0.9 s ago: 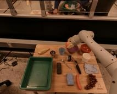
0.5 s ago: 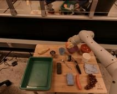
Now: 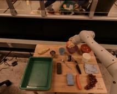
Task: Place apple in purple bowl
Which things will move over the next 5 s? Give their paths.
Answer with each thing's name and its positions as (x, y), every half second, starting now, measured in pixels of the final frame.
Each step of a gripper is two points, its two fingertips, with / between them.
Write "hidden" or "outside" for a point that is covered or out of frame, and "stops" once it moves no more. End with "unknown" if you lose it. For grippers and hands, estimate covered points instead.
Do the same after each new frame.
red-yellow apple: (69, 44) (72, 44) (72, 45) (72, 45) (72, 45) (72, 47) (72, 48) (71, 49) (71, 48) (71, 47) (72, 47)
robot's right gripper: (69, 43)/(69, 42) (72, 43)/(72, 41) (71, 43)/(72, 42) (71, 44)/(72, 41) (71, 47)/(73, 39) stops

